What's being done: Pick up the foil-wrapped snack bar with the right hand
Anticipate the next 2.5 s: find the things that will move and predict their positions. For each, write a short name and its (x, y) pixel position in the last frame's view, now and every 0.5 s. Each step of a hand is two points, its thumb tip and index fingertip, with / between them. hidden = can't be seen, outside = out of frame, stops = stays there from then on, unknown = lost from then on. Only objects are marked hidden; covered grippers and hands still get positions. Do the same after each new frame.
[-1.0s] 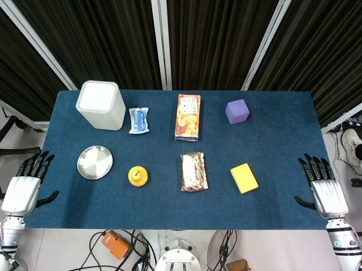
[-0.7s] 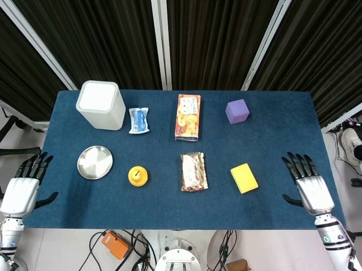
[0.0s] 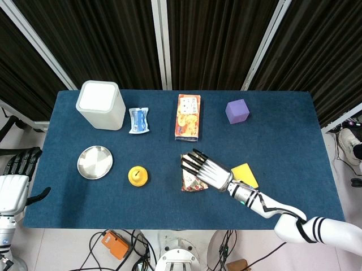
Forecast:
foil-wrapped snack bar: (194, 172) (193, 172) (196, 173) (219, 154) (236, 152) (236, 151)
right robot hand: (193, 180)/(182, 166) (188, 180)/(176, 169) (191, 176)/(182, 168) (217, 154)/(210, 138) (236, 150)/(229, 132) (236, 151)/(229, 129)

